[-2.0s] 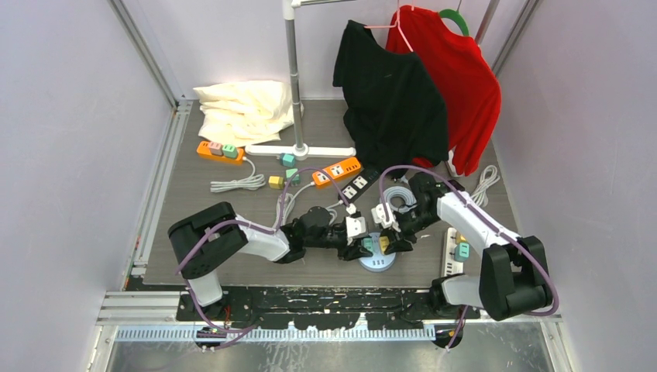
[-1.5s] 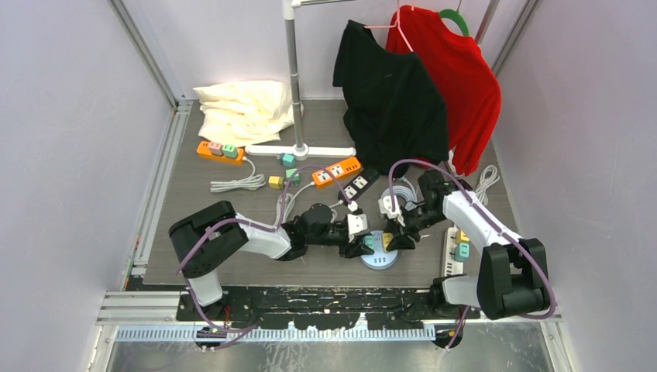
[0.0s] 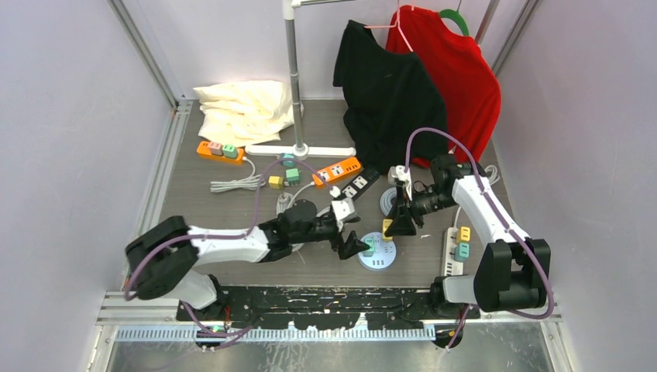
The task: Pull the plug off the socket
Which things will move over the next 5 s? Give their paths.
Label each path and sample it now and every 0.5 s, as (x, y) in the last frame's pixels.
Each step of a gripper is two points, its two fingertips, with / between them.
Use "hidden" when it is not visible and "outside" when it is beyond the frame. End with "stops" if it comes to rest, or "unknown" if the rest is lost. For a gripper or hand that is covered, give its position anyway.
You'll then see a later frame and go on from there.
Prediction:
yellow plug adapter: (387, 229) (381, 222) (376, 216) hidden hidden hidden hidden (341, 204) (309, 176) (295, 174) (294, 187)
robot's left gripper: (360, 221)/(370, 246) (351, 218)/(370, 231) (363, 211)/(389, 221) (368, 210)/(384, 216) (368, 208)/(384, 215) (376, 205)/(385, 209) (376, 207)/(384, 211) (337, 207)/(344, 210) (297, 178)/(305, 178) (282, 173)/(295, 172) (278, 173)/(296, 171)
robot's right gripper: (385, 233)/(385, 222) (378, 209)/(383, 206) (377, 207)/(383, 205) (377, 205)/(383, 204) (376, 205)/(382, 204) (376, 205)/(381, 204) (376, 206)/(382, 205) (377, 209)/(387, 205) stops

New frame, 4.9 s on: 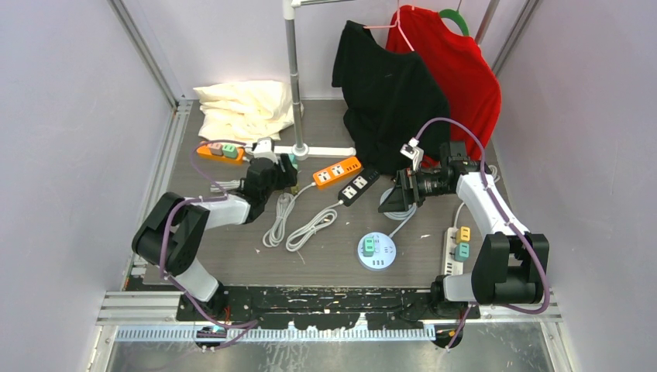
teal plug adapter: (369, 248) (369, 248) (369, 248) (369, 248) (369, 248) (369, 248) (369, 248) (369, 248) (368, 245) (366, 237) (365, 229)
round light-blue corded socket: (377, 252) (377, 252) (377, 252) (377, 252) (377, 252) (377, 252) (377, 252) (377, 252) (376, 250) (374, 244) (372, 238)
robot's left gripper: (277, 172)/(295, 170) (294, 172)/(309, 174) (331, 184)/(342, 195) (363, 221)/(368, 244) (363, 228)/(365, 252) (352, 217)/(360, 239) (336, 220)/(352, 236) (325, 227)/(342, 234) (327, 227)/(343, 233) (339, 233)/(351, 234) (349, 236)/(361, 235)
robot's right gripper: (379, 209)/(389, 203) (379, 209)/(390, 203) (380, 210)/(391, 202) (381, 212)/(392, 202) (384, 228)/(392, 208) (382, 241)/(384, 213) (374, 246)/(373, 216) (367, 253)/(364, 227) (367, 253)/(365, 239) (367, 241)/(368, 227) (364, 231)/(367, 218)

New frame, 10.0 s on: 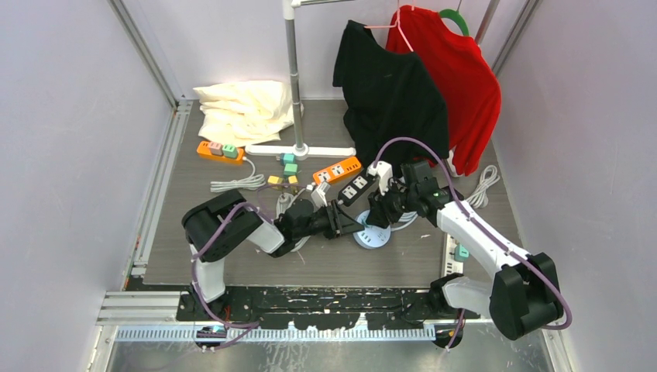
teal plug adapter: (368, 221) (366, 223) (366, 220) (366, 221) (367, 219) (372, 207) (376, 206) (373, 209) (369, 212) stops
robot's left gripper: (359, 229)/(362, 227) (357, 231)/(361, 229) (355, 229)/(359, 228) (355, 230)/(359, 229) (354, 227)/(358, 226) (352, 231)/(357, 230) (341, 229)/(353, 230) (316, 213)/(335, 227) (318, 213)/(333, 230) (338, 223)/(351, 249) (348, 208)/(367, 237)
robot's right gripper: (367, 220)/(375, 211) (368, 224)/(374, 214) (364, 219)/(371, 210) (368, 224)/(374, 214) (366, 217)/(373, 209) (373, 208)/(379, 199) (375, 206)/(381, 198) (374, 208)/(378, 201) (372, 212)/(376, 206) (369, 207)/(372, 205) (368, 206)/(371, 205)

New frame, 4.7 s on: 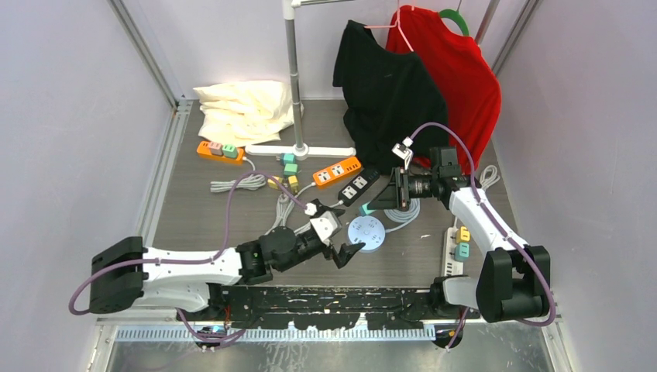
teal plug adapter: (365, 210) (365, 210) (365, 210) (359, 211) (323, 202) (292, 170) hidden hidden hidden hidden hidden
robot's left gripper: (345, 211)/(364, 241) (348, 199)/(366, 225) (359, 200)/(370, 217) (365, 206)/(369, 212) (317, 206)/(323, 209) (285, 178)/(292, 177) (273, 162)/(280, 161) (272, 163)/(279, 162) (272, 165)/(279, 164) (271, 165)/(278, 165) (266, 167)/(281, 166)

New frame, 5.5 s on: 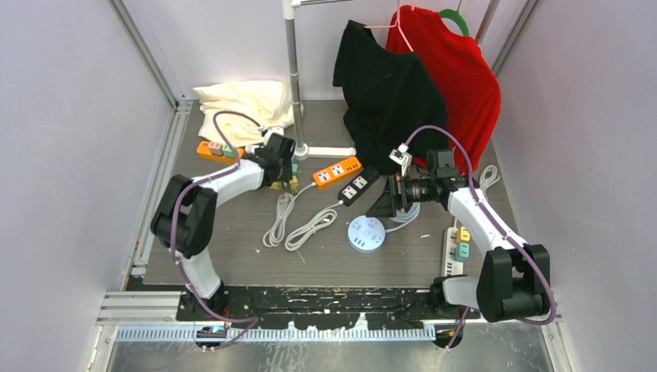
round light-blue corded socket: (366, 233) (366, 233) (366, 233) (366, 233) (366, 233) (370, 234) (371, 235) (368, 242) (376, 225) (373, 207) (372, 202)
robot's left gripper: (267, 174)/(284, 173) (299, 176)/(319, 183) (325, 191)/(340, 209) (330, 205)/(344, 225) (331, 203)/(345, 224) (331, 204)/(345, 224) (330, 203)/(345, 223) (324, 202)/(340, 221) stops
robot's right gripper: (367, 213)/(376, 207) (372, 214)/(383, 206) (387, 207)/(401, 197) (407, 196)/(426, 189) (407, 206)/(420, 201) (409, 203)/(417, 200) (408, 199)/(416, 195) (394, 202)/(400, 196) (391, 169)/(397, 163) (377, 152)/(385, 143) (366, 168)/(380, 149)

